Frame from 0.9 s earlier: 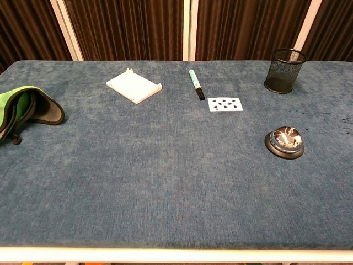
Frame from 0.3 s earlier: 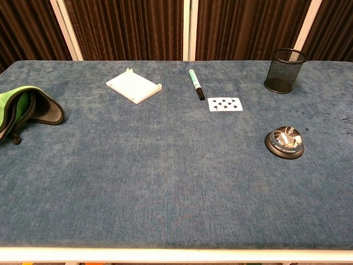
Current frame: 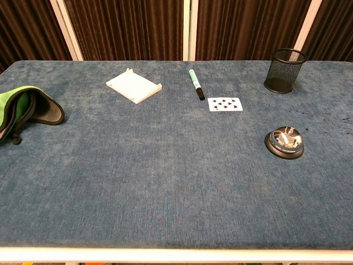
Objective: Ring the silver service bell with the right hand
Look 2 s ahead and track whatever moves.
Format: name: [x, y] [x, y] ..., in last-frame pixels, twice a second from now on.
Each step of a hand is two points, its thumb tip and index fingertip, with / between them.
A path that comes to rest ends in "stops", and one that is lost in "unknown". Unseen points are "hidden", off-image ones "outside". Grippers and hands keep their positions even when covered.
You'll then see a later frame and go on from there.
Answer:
right robot hand: outside [352, 132]/[317, 108] [333, 142]/[299, 121] [327, 148]/[294, 124] [324, 150]/[291, 126]

